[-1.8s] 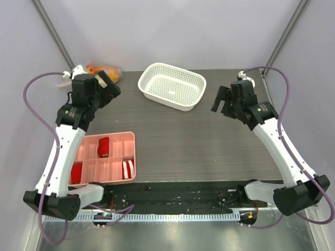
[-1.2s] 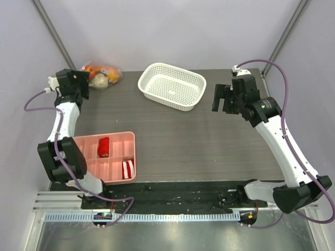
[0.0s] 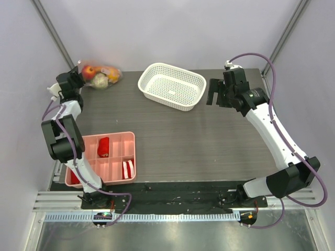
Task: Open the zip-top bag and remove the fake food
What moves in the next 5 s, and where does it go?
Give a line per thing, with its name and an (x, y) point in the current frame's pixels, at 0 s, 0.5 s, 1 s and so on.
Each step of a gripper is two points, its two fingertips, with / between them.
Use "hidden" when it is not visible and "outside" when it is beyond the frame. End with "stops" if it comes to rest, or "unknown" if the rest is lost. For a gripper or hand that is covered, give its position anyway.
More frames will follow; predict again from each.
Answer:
clear zip-top bag: (98, 76) (98, 76) (100, 76) (104, 90) (114, 105) (122, 109) (126, 111) stops
yellow-green fake mango: hidden hidden (82, 82) (89, 96) (107, 112) (120, 117) (125, 117) stops
orange and maroon fake meat slab: (100, 70) (100, 70) (101, 70) (104, 85) (110, 103) (116, 109) (122, 110) (122, 111) (122, 112) stops
red fake apple: (89, 72) (89, 72) (90, 74) (99, 88) (114, 101) (127, 104) (137, 104) stops
pale green fake cabbage: (99, 81) (99, 81) (101, 81) (110, 95) (122, 109) (131, 112) (137, 114) stops
small yellow-orange fake fruit: (113, 75) (113, 75) (114, 75) (120, 87) (129, 98) hidden hidden hidden hidden hidden hidden
robot's left gripper: (79, 73)/(75, 67) (78, 69)/(72, 62) (80, 62)/(79, 62) (98, 82)/(98, 82) (116, 92)/(116, 92) (131, 90)/(131, 90) (135, 93)/(135, 93) (134, 95)/(134, 95) (132, 97)/(134, 94) (129, 98)/(132, 88) (132, 97)/(133, 90)
robot's right gripper: (209, 100)/(229, 102) (209, 100)/(230, 101) (208, 99)/(229, 98) (189, 111)/(206, 107) (164, 109)/(177, 101) (150, 107)/(158, 99) (138, 103)/(144, 92) (136, 103)/(140, 95) (135, 97)/(135, 97) stops

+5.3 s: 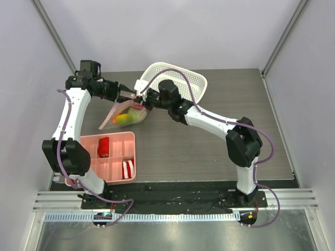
clear zip-top bag: (126, 112) (125, 112) (124, 113) (124, 114) (129, 110) (130, 111) (137, 112) (137, 113) (137, 113) (136, 112) (133, 109)
yellow-green fake mango: (124, 119) (124, 119) (123, 119) (121, 120) (123, 121) (125, 122) (135, 125) (135, 125) (136, 125) (135, 124) (132, 121)
orange and maroon fake meat slab: (121, 114) (121, 114) (121, 114) (121, 113) (123, 111) (124, 114) (133, 116) (133, 117) (133, 117) (131, 116) (126, 112)
pale green fake cabbage: (137, 115) (136, 115) (136, 116) (136, 118) (137, 120) (137, 119) (144, 116) (144, 117) (144, 117) (144, 117) (141, 118)
robot's left gripper: (132, 98)/(133, 92) (133, 96)/(133, 96) (124, 100)/(124, 99) (112, 110)/(112, 110) (99, 120)/(99, 120) (93, 128)/(99, 112) (119, 110)/(123, 107) (118, 120)/(123, 118) (121, 122)/(126, 120) (125, 120)/(125, 120) (115, 105)/(115, 105)
robot's right gripper: (134, 100)/(134, 100) (134, 99)/(134, 99) (133, 101)/(133, 101) (132, 100)/(132, 100) (142, 91)/(142, 90) (141, 89)/(141, 89) (136, 96)/(136, 96) (135, 97)/(135, 97) (135, 97)/(135, 97) (133, 98)/(135, 95) (137, 96)/(149, 90)

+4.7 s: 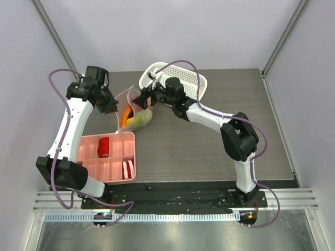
yellow-green fake mango: (133, 122) (130, 121) (127, 122) (134, 121) (130, 115) (133, 117) (134, 118) (135, 120) (136, 120) stops
red fake apple: (138, 104) (136, 105) (134, 108) (136, 106) (135, 104) hidden (137, 108) (139, 108) (141, 109) stops
pale green fake cabbage: (143, 117) (139, 119) (134, 120) (137, 118) (131, 118) (132, 118) (132, 119) (126, 120) (122, 120) stops
robot's left gripper: (116, 110)/(116, 110) (114, 100)/(114, 100) (117, 95)/(117, 95) (128, 96)/(128, 96) (123, 90)/(123, 90) (122, 88)/(122, 88) (128, 99)/(136, 93) (129, 99)/(135, 96) (135, 101)/(142, 97) (136, 97)/(138, 97) (137, 99)/(138, 99)
robot's right gripper: (134, 100)/(142, 92) (138, 88)/(151, 82) (135, 80)/(141, 77) (132, 99)/(134, 98) (120, 100)/(123, 99) (125, 107)/(129, 105) (127, 103)/(133, 102) (136, 103)/(140, 103) (137, 103)/(139, 103) (137, 104)/(140, 104) (136, 113)/(143, 112)

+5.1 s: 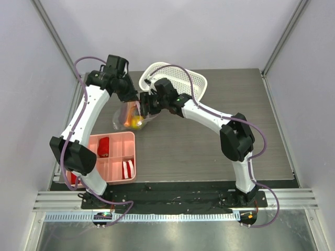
clear zip-top bag: (133, 115) (134, 115) (133, 115) (131, 116) (129, 116) (128, 116) (126, 118) (126, 118) (127, 120) (130, 120) (132, 121)
orange and maroon fake meat slab: (129, 115) (129, 116) (127, 116) (125, 117) (122, 117) (121, 117) (120, 118) (120, 119) (121, 120) (125, 121) (124, 122)
red fake apple: (142, 109) (145, 108) (144, 108) hidden hidden hidden hidden (136, 106) hidden (144, 111) (141, 111)
pale green fake cabbage: (121, 120) (121, 121) (120, 121) (119, 121) (115, 121) (114, 121) (112, 122) (111, 123) (110, 123) (112, 123) (113, 123)
robot's left gripper: (138, 99)/(138, 99) (139, 103)/(139, 103) (137, 102)/(137, 102) (139, 106)/(139, 106) (137, 106)/(137, 106) (139, 105)/(139, 105) (138, 113)/(138, 113) (138, 118)/(138, 118) (141, 116)/(141, 116) stops
robot's right gripper: (136, 114)/(143, 113) (137, 114)/(148, 111) (136, 113)/(147, 110) (136, 122)/(146, 119) (133, 122)/(144, 118) (134, 121)/(145, 116) (133, 122)/(144, 115) (131, 124)/(142, 116) (130, 128)/(138, 121) (139, 127)/(147, 121) (135, 119)/(144, 116)

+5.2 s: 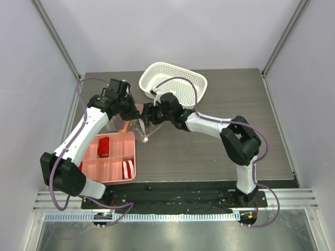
clear zip-top bag: (133, 121) (132, 119) (132, 118) (133, 118) (133, 117) (133, 115) (132, 114) (131, 113) (129, 114) stops
yellow-green fake mango: (136, 123) (154, 108) (178, 80) (183, 93) (179, 97) hidden hidden (177, 97) stops
pale green fake cabbage: (114, 123) (116, 122) (122, 122) (123, 122) (124, 121) (125, 120) (124, 119) (123, 119) (120, 119) (117, 120) (116, 121)
robot's left gripper: (140, 116)/(140, 116) (135, 116)/(135, 116) (134, 116)/(134, 116) (136, 115)/(136, 115) (136, 110)/(136, 110) (137, 107)/(137, 107) (140, 103)/(141, 103) (140, 103)/(140, 103) (139, 102)/(139, 102) (139, 105)/(139, 105) (140, 107)/(140, 107)
robot's right gripper: (138, 122)/(147, 120) (145, 116)/(155, 113) (174, 72)/(187, 74) (178, 93)/(189, 93) (174, 83)/(191, 83) (154, 99)/(157, 99) (144, 109)/(145, 109) (137, 111)/(140, 112) (128, 116)/(135, 117) (124, 117)/(133, 119) (122, 118)/(129, 121)

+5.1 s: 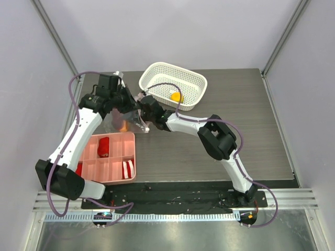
clear zip-top bag: (127, 115) (127, 117) (128, 118) (131, 118) (131, 116) (131, 113) (136, 109) (135, 108) (130, 109) (123, 108) (121, 108)
orange and maroon fake meat slab: (121, 119) (122, 120) (130, 118) (140, 114) (144, 113) (156, 114) (165, 115) (166, 93) (170, 74) (171, 87) (170, 87)
red fake apple: hidden hidden hidden hidden hidden (140, 112) (144, 105) (143, 105) (138, 108) (133, 110) (130, 109)
pale green fake cabbage: (116, 121) (116, 123) (118, 123) (122, 123) (123, 122) (125, 120) (131, 117) (130, 115) (127, 115) (122, 117) (118, 119)
small yellow-orange fake fruit: hidden hidden hidden hidden (128, 106) (129, 107) (133, 106) (137, 105) (136, 106) (130, 106) (125, 106)
robot's left gripper: (140, 107)/(140, 107) (138, 110)/(138, 110) (135, 111)/(135, 111) (133, 116)/(134, 115) (133, 114)/(133, 114) (125, 112)/(125, 112) (126, 108)/(126, 108) (121, 108)/(121, 108) (113, 101)/(113, 101) (111, 95)/(111, 95) (113, 95)/(113, 95)
robot's right gripper: (121, 118)/(128, 121) (123, 121)/(124, 121) (131, 119)/(132, 119) (145, 117)/(146, 117) (147, 115)/(147, 115) (164, 115)/(164, 115) (176, 115)/(177, 115) (174, 105)/(174, 105) (172, 76)/(173, 77) (176, 87)/(177, 87) (176, 90)/(178, 91)

